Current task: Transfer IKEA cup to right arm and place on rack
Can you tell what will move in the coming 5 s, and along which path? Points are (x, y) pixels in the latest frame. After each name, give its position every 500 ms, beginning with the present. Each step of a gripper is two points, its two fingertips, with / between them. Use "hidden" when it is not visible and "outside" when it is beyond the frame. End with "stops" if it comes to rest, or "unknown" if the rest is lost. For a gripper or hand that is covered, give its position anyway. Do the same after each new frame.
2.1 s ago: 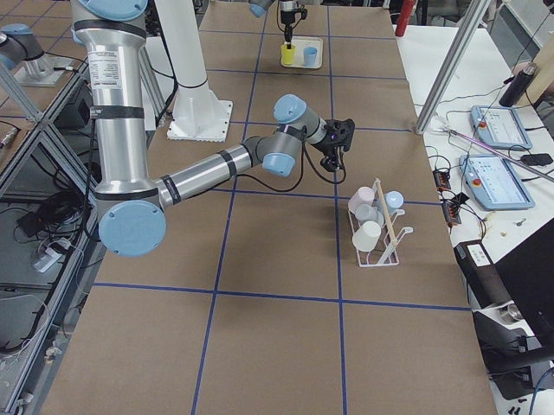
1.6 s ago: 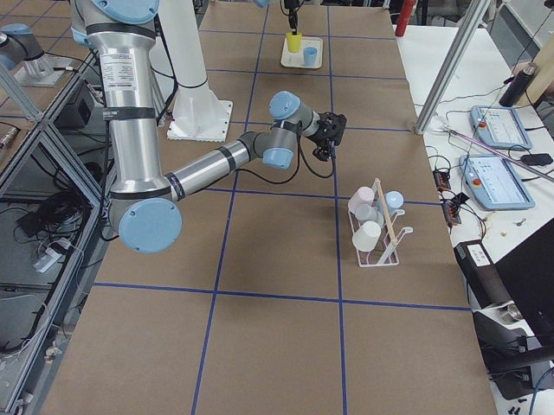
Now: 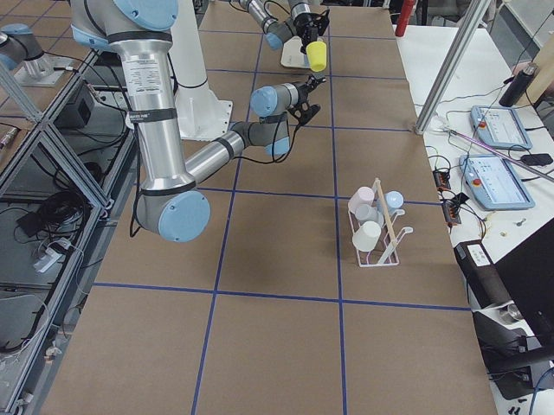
yellow cup: (317, 56) (318, 58) (318, 59) (315, 61) (313, 62) (311, 63) (310, 65) (310, 67) (310, 69) (335, 102) (360, 135)
robot's left gripper: (314, 57)/(314, 57) (315, 60)/(315, 60) (315, 63)/(315, 62) (311, 64)/(312, 63) (308, 65)/(308, 65) (307, 67)/(307, 66) (305, 68)/(305, 68) (303, 70)/(307, 63) (306, 71)/(313, 59) (309, 72)/(315, 61) (313, 74)/(318, 62)
robot's right gripper: (323, 80)/(308, 97) (321, 70)/(306, 87) (321, 65)/(305, 81) (321, 65)/(305, 81) (321, 65)/(305, 80) (322, 65)/(305, 79) (321, 67)/(308, 77) (320, 66)/(309, 76) (323, 71)/(311, 82) (335, 99)/(328, 115) (361, 127)/(358, 145)

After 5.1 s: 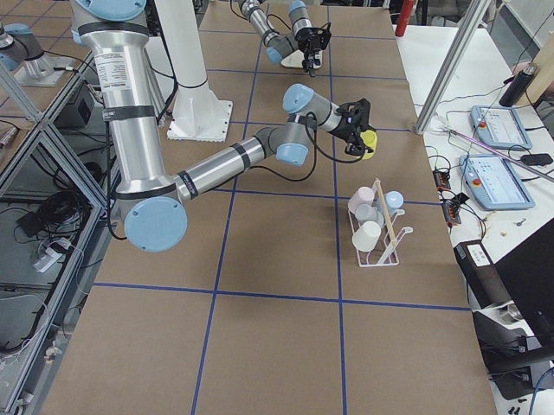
yellow cup: (367, 144) (382, 161) (396, 178) (411, 195) (410, 202) (407, 208) (405, 209) (403, 210) stops
robot's right gripper: (373, 132)/(371, 150) (412, 156)/(412, 173) (419, 177)/(418, 194) (423, 184)/(423, 200) (420, 193)/(419, 209) (417, 198)/(416, 214) (414, 198)/(413, 214) (412, 199)/(411, 215) (411, 201)/(410, 216) (411, 199)/(410, 215) (410, 191)/(409, 214)

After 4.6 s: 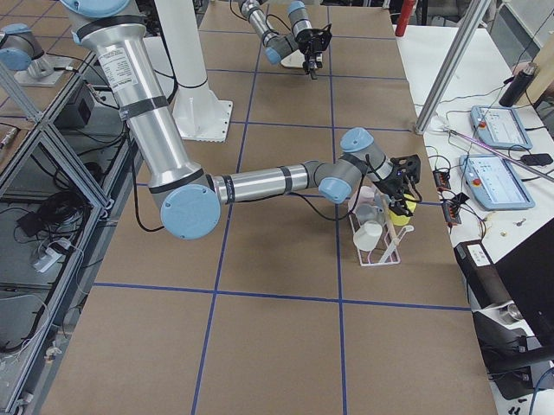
robot's left gripper: (315, 77)/(320, 66) (315, 76)/(320, 65) (321, 73)/(325, 63) (325, 66)/(326, 60) (326, 47)/(325, 47) (323, 38)/(320, 41) (318, 40)/(316, 46) (317, 43)/(315, 48) (315, 43)/(314, 48) (312, 47)/(311, 51) (311, 49)/(311, 49)
robot's right gripper: (411, 199)/(410, 215) (410, 191)/(409, 213) (405, 174)/(404, 197) (384, 155)/(380, 179) (371, 147)/(366, 172) (367, 146)/(363, 171) (366, 145)/(362, 170) (366, 146)/(361, 171) (365, 146)/(360, 171) (361, 138)/(356, 163) (356, 131)/(350, 156)

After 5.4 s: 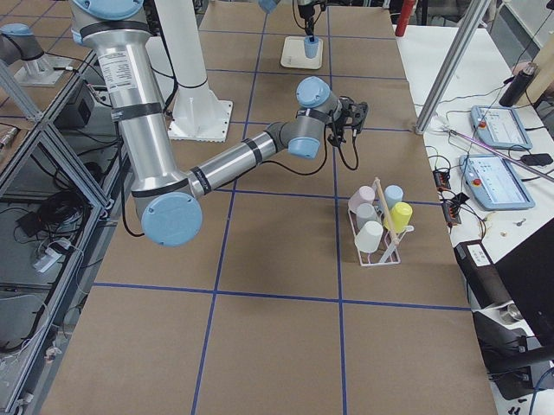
light blue cup: (311, 48) (316, 48) (320, 48) (321, 46) (321, 45) (321, 47) (320, 48) (321, 50) (321, 51) (324, 57) (328, 65)
robot's left gripper: (312, 40)/(312, 40) (318, 38)/(318, 38) (320, 45)/(321, 45) (320, 51)/(320, 51) (318, 51)/(319, 51) (318, 52)/(318, 51) (318, 55)/(318, 54) (318, 56)/(318, 56) (318, 56)/(318, 56) (318, 57)/(319, 56) (314, 62)/(322, 49)
robot's right gripper: (351, 116)/(344, 140) (344, 92)/(333, 114) (345, 70)/(328, 89) (345, 61)/(326, 76) (341, 56)/(322, 70) (339, 55)/(320, 69) (338, 54)/(319, 68) (337, 53)/(318, 67) (336, 53)/(317, 67) stops

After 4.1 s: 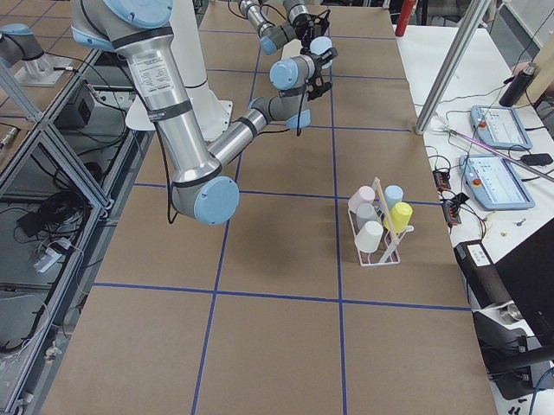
light blue cup: (321, 51) (325, 59) (330, 67) (338, 80) (369, 120) (393, 154) (408, 180) (423, 207) (422, 215) (419, 220) (415, 225)
robot's left gripper: (318, 56)/(318, 56) (318, 58)/(319, 55) (313, 62)/(323, 45) (315, 61)/(325, 42) (318, 61)/(327, 44) (318, 63)/(327, 46) (318, 65)/(327, 49) stops
robot's right gripper: (335, 54)/(318, 66) (333, 55)/(319, 64) (334, 57)/(321, 68) (348, 75)/(338, 90) (380, 107)/(374, 125) (408, 148)/(408, 165) (434, 177)/(437, 194) (436, 195)/(441, 212) (434, 203)/(438, 219) (430, 210)/(433, 226) (426, 213)/(429, 230)

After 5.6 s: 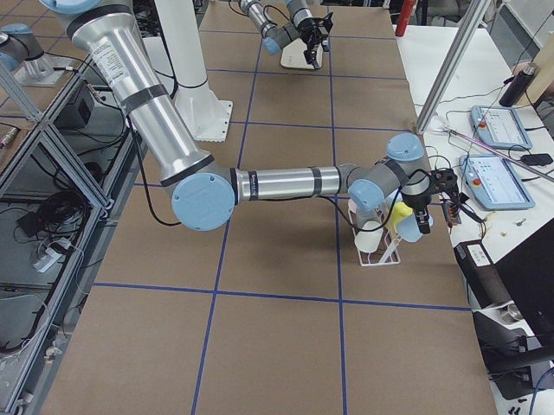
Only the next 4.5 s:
light blue cup: (412, 227) (410, 233) (409, 238) stops
robot's left gripper: (318, 66)/(327, 50) (318, 66)/(327, 50) (324, 67)/(328, 56) (331, 50)/(329, 49) (343, 5)/(335, 14) outside outside outside stops
robot's right gripper: (422, 215)/(425, 231) (417, 215)/(421, 236) (418, 204)/(424, 229) (416, 209)/(426, 236) (377, 220)/(389, 248) (353, 221)/(362, 249) (345, 221)/(354, 249) (342, 220)/(351, 248) (343, 210)/(353, 237) (329, 218)/(340, 245)

